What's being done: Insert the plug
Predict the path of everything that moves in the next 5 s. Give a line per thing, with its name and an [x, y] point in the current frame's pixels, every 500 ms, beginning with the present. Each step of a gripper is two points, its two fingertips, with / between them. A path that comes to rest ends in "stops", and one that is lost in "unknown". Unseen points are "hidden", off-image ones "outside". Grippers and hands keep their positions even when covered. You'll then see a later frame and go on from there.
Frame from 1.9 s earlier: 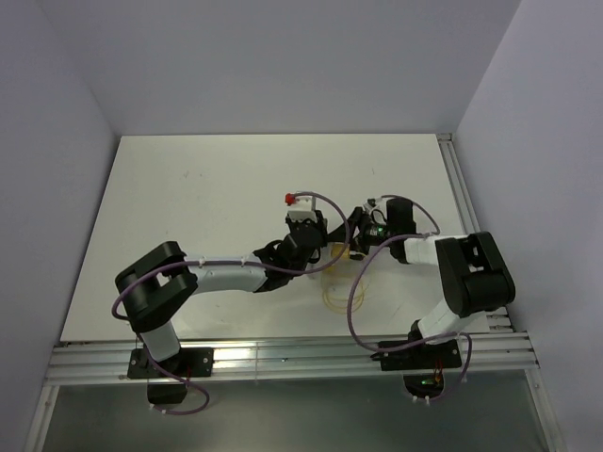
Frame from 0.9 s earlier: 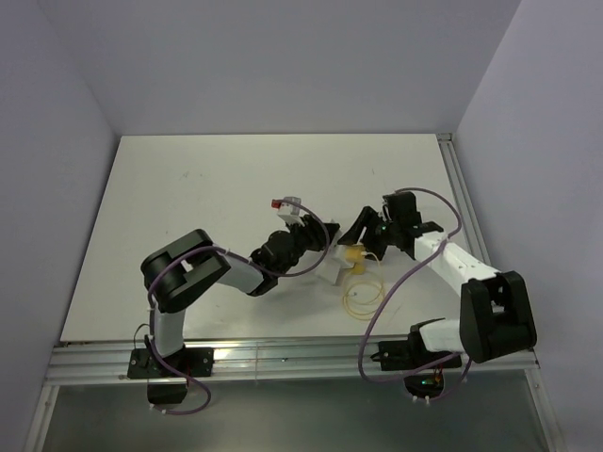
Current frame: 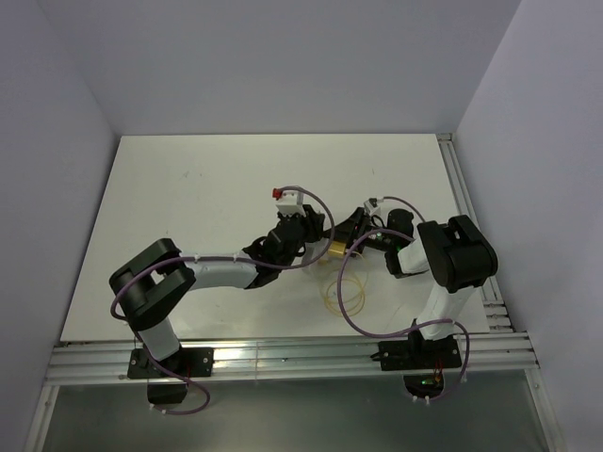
white plug adapter: [316, 233] hidden hidden hidden hidden hidden hidden hidden hidden hidden [299, 242]
white cube socket with attached chargers: [320, 252] [323, 254] [326, 256] [325, 257] [324, 258] [321, 258] [325, 263] [333, 269] [338, 276] stops
robot's left gripper: [314, 217]/[324, 217] [317, 219]/[327, 219] [321, 219]/[331, 220] [323, 221]/[334, 222] [315, 221]/[325, 221] [310, 221]/[321, 221] [309, 227]/[320, 226] [319, 233]/[330, 233] [326, 243]/[337, 244] [317, 244]/[328, 246] [293, 234]/[304, 236]
robot's right gripper: [322, 232]/[325, 242] [324, 233]/[327, 242] [327, 234]/[331, 245] [329, 237]/[330, 247] [320, 237]/[321, 249] [317, 236]/[319, 246] [318, 238]/[321, 253] [323, 232]/[326, 251] [337, 204]/[344, 215] [348, 219]/[362, 226] [352, 237]/[367, 243]

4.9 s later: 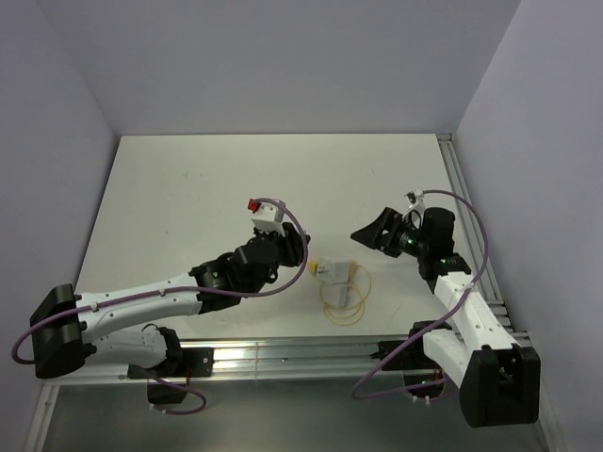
white plug adapter: [299, 242] [303, 240] [308, 243] [308, 235] [310, 235] [313, 233] [319, 225] [318, 222] [318, 221] [317, 231] [315, 252]
robot's left gripper: [296, 233]/[307, 235] [308, 232]/[315, 236] [318, 237]/[321, 238] [319, 228]/[321, 228] [321, 227]/[326, 227] [284, 218]/[292, 223] [298, 224]/[303, 227] [307, 227]/[307, 231] [311, 227]/[310, 228] [310, 235]/[310, 237] [305, 255]/[306, 260]
robot's right gripper: [352, 235]/[367, 241] [340, 244]/[350, 245] [321, 248]/[325, 243] [311, 243]/[314, 241] [309, 240]/[310, 239] [316, 239]/[319, 238] [321, 232]/[323, 231] [320, 229]/[321, 228] [319, 227]/[320, 226] [319, 235]/[327, 229] [326, 250]/[330, 242]

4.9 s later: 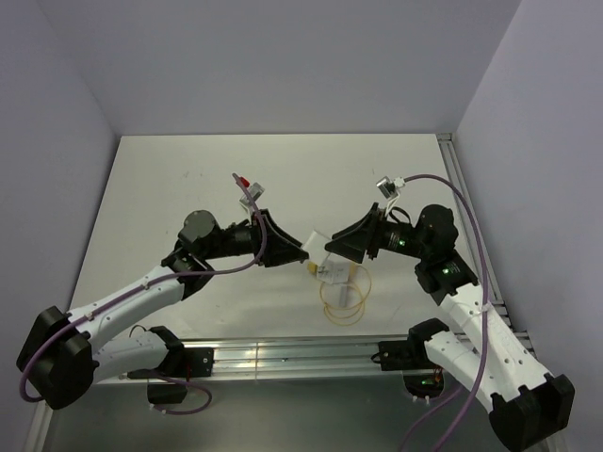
white plug adapter: [316, 248] [314, 264] [309, 252] [302, 229] [303, 218] [315, 228] [320, 231] [322, 234] [321, 234] [318, 233] [315, 232]
robot's left gripper: [307, 249]/[308, 254] [304, 265]/[304, 270] [304, 264]/[304, 270] [281, 219]/[289, 227] [290, 215]/[300, 223] [307, 228]/[312, 235] [311, 231]/[315, 238] [315, 235]/[317, 242] [314, 237]/[317, 243] [310, 236]/[314, 242] [309, 236]/[312, 242]
robot's right gripper: [326, 244]/[332, 236] [323, 262]/[323, 252] [314, 265]/[316, 258] [321, 221]/[336, 229] [317, 191]/[333, 209] [311, 202]/[329, 218] [312, 217]/[331, 229] [309, 228]/[323, 238] [315, 230]/[322, 236] stops

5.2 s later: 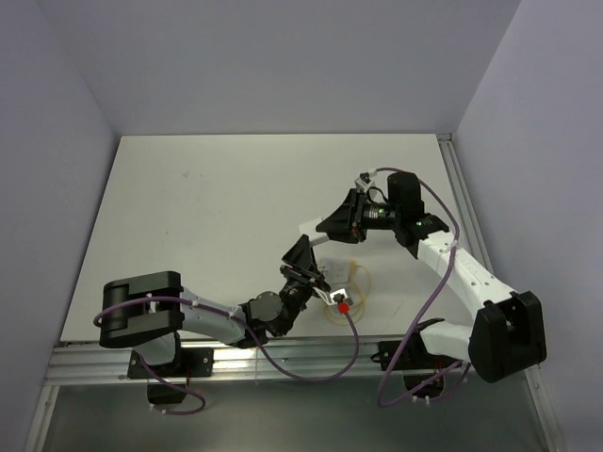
white plug adapter: [314, 232] [312, 229] [326, 226] [355, 239] [360, 254] [357, 262] stops
robot's left gripper: [308, 236]/[311, 242] [291, 226]/[301, 234] [230, 202]/[271, 217] [277, 218]/[305, 229] [297, 250]/[318, 257] [309, 254]/[330, 258] [315, 254]/[334, 257] [317, 261]/[335, 263] stops
robot's right gripper: [317, 229]/[320, 234] [314, 224]/[317, 229] [331, 226]/[336, 230] [361, 242]/[369, 244] [361, 255]/[369, 258] [358, 265]/[366, 268] stops

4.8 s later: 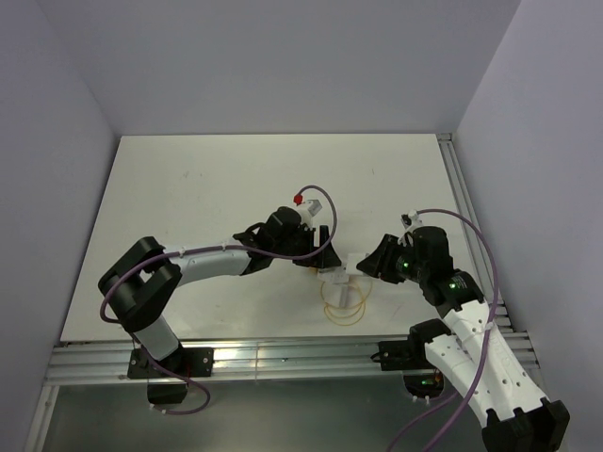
white plug adapter: [357, 264] [356, 265] [355, 265] [353, 266] [355, 258] [353, 251] [349, 251] [349, 246] [344, 251] [339, 252] [335, 251]
robot's left gripper: [321, 259]/[340, 262] [322, 260]/[338, 262] [323, 259]/[338, 262] [322, 258]/[336, 260] [322, 259]/[336, 260] [318, 259]/[330, 258] [321, 257]/[330, 254] [320, 261]/[325, 255] [316, 262]/[319, 252] stops
robot's right gripper: [359, 265]/[367, 267] [358, 265]/[366, 268] [356, 267]/[364, 269] [354, 267]/[362, 268] [355, 262]/[364, 263] [356, 242]/[365, 243] [350, 253]/[359, 253] [348, 246]/[358, 246] [342, 250]/[352, 250] [333, 253]/[344, 251] [333, 248]/[344, 245]

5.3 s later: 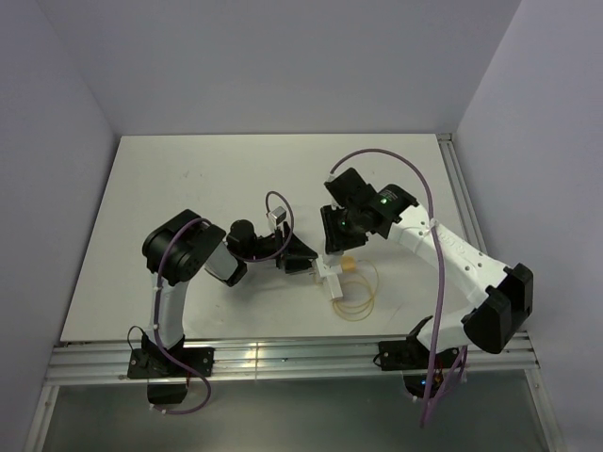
robot's right gripper: [328, 251]/[340, 249] [327, 249]/[339, 247] [325, 252]/[336, 249] [324, 253]/[335, 251] [324, 252]/[335, 250] [327, 250]/[339, 247] [326, 253]/[338, 251] [322, 254]/[334, 252] [320, 253]/[332, 251] [314, 249]/[325, 247] [310, 247]/[321, 245]

